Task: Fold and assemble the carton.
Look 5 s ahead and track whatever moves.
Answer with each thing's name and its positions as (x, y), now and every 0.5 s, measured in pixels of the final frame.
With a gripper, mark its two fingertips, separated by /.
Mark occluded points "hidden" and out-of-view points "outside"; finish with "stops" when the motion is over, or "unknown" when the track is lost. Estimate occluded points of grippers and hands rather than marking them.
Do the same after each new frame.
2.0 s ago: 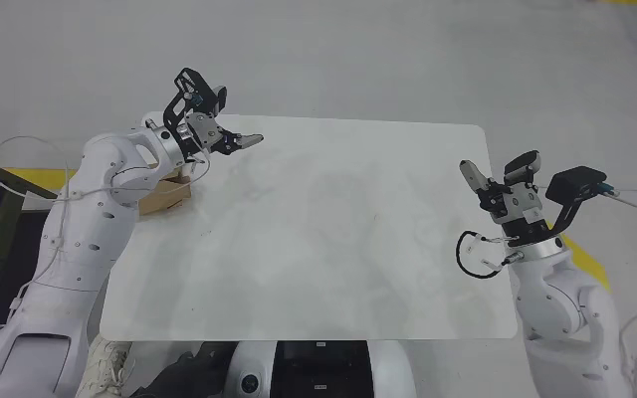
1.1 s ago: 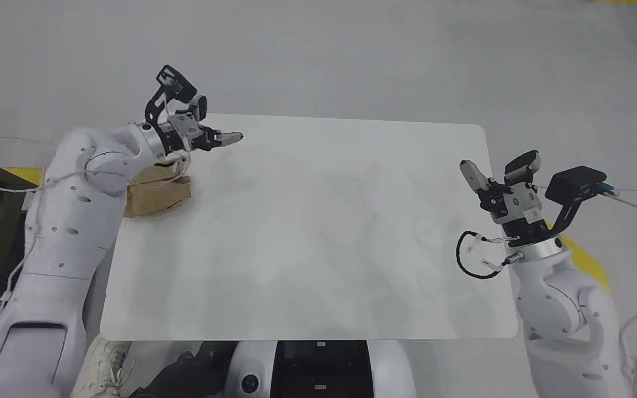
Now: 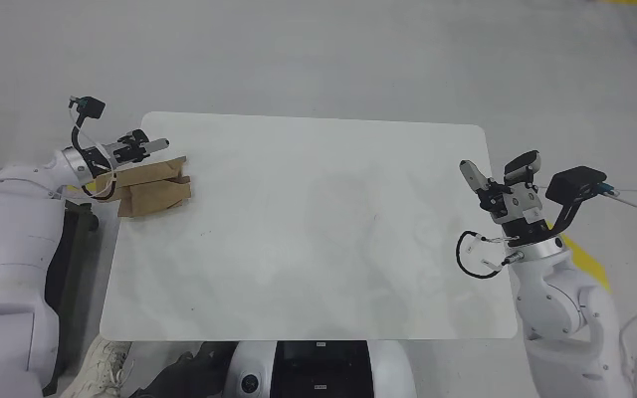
robot's left gripper: (147, 139)/(167, 143) (147, 139)/(168, 143) (108, 156)/(120, 141) (75, 182)/(85, 157) (90, 202)/(103, 170) (103, 208)/(112, 171) (110, 204)/(116, 169) (111, 203)/(116, 169) (110, 203)/(116, 169) (108, 206)/(115, 167) (115, 193)/(118, 177)

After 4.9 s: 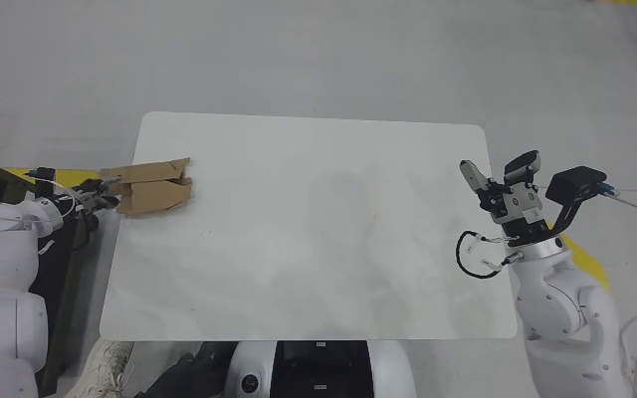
brown cardboard carton: (150, 186) (152, 186) (147, 176) (170, 179) (193, 182) (220, 190) (248, 199) (277, 195) (301, 170) stops
robot's left gripper: (113, 198)/(118, 173) (117, 185)/(117, 185) (110, 176)/(110, 175) (99, 161)/(99, 160) (149, 155)/(149, 155) (212, 168)/(212, 167) (213, 168)/(213, 168) (254, 159)/(254, 159) (278, 130)/(278, 129) stops
robot's right gripper: (460, 165)/(517, 151) (460, 165)/(517, 151) (460, 165)/(517, 151) (460, 165)/(517, 151) (460, 165)/(517, 151) (460, 165)/(517, 151) (460, 165)/(517, 151) (460, 165)/(517, 151) (460, 165)/(517, 151) (416, 182)/(463, 169) (372, 229)/(384, 219)

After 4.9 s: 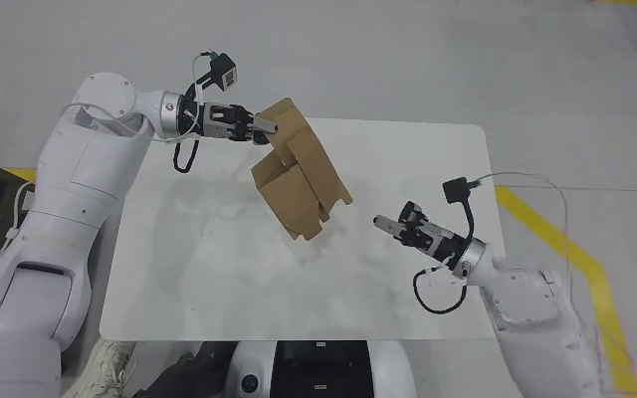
brown cardboard carton: (301, 170) (301, 170) (307, 164) (310, 160) (313, 162) (313, 163) (313, 162) (314, 161) (316, 157) (318, 152) (316, 159)
robot's right gripper: (375, 222)/(397, 210) (372, 215)/(367, 206) (361, 221)/(354, 217) (329, 237)/(320, 229) (337, 227)/(321, 218) (354, 220)/(332, 210) (360, 202)/(328, 208) (343, 200)/(321, 204) (326, 200)/(316, 202) (333, 193)/(333, 193) (341, 189)/(334, 191)

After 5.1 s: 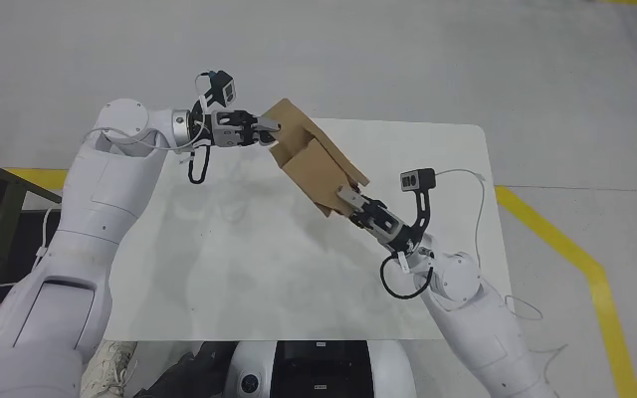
brown cardboard carton: (315, 160) (316, 161) (319, 181) (322, 201) (323, 209) (323, 209) (323, 209) (327, 207) (326, 206) (322, 204) (321, 200)
robot's left gripper: (281, 127)/(281, 127) (279, 130)/(280, 130) (248, 134)/(247, 102) (265, 158)/(273, 138) (274, 165)/(284, 146) (274, 165)/(284, 146) (274, 165)/(284, 146) (279, 169)/(289, 150) (285, 180)/(296, 160) (288, 181)/(299, 161) (289, 187)/(298, 167)
robot's right gripper: (339, 189)/(335, 190) (338, 190)/(338, 190) (354, 185)/(353, 185) (336, 215)/(336, 215) (333, 216)/(333, 216) (333, 216)/(333, 216) (333, 216)/(333, 216) (334, 214)/(334, 214) (340, 210)/(340, 210) (332, 211)/(332, 211) (339, 204)/(338, 205)

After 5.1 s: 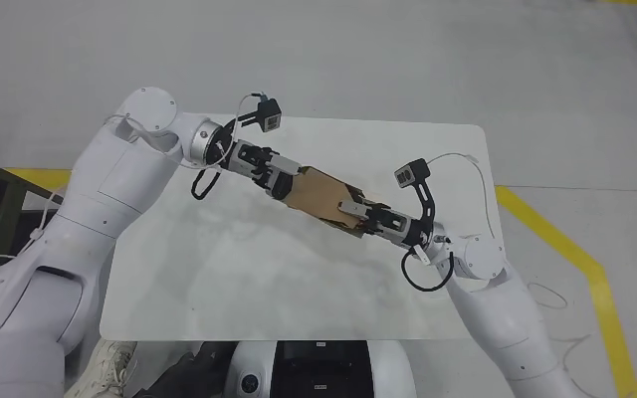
brown cardboard carton: (321, 199) (317, 204) (313, 205) (313, 202) (310, 199) (307, 196) (304, 193) (302, 191) (302, 187) (302, 184) (304, 179)
robot's left gripper: (290, 189)/(299, 169) (291, 193)/(300, 172) (295, 190)/(301, 166) (296, 196)/(300, 168) (302, 197)/(304, 179) (305, 195)/(307, 184) (305, 193)/(306, 185) (305, 189)/(305, 189) (302, 182)/(303, 181) (306, 182)/(306, 182) (308, 171)/(308, 171)
robot's right gripper: (338, 204)/(338, 205) (334, 209)/(334, 210) (328, 214)/(328, 214) (332, 208)/(332, 208) (333, 207)/(333, 207) (332, 206)/(331, 206) (330, 206)/(329, 206) (331, 205)/(331, 205) (365, 198)/(333, 211) (376, 203)/(332, 207) (362, 213)/(314, 217)

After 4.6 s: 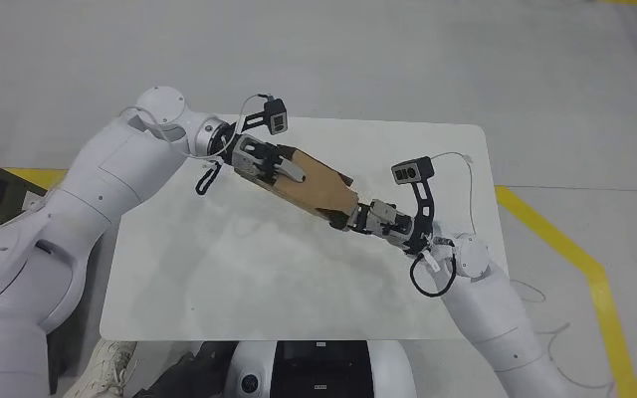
brown cardboard carton: (303, 183) (304, 179) (306, 174) (310, 175) (304, 182) (305, 186) (307, 190) (308, 183) (308, 171) (310, 174) (312, 179)
robot's left gripper: (306, 180)/(306, 180) (308, 170)/(308, 170) (311, 171)/(311, 170) (310, 171)/(310, 171) (309, 176)/(309, 175) (315, 190)/(315, 190) (319, 198)/(319, 197) (313, 173)/(313, 173) (307, 164)/(307, 164) (306, 161)/(305, 160) (313, 171)/(312, 170)
robot's right gripper: (375, 206)/(329, 209) (356, 215)/(309, 219) (348, 215)/(302, 218) (355, 217)/(309, 217) (390, 194)/(338, 197) (406, 189)/(352, 187) (391, 197)/(342, 193) (429, 192)/(372, 188) (374, 195)/(342, 203) (364, 197)/(334, 204) (354, 198)/(325, 204)

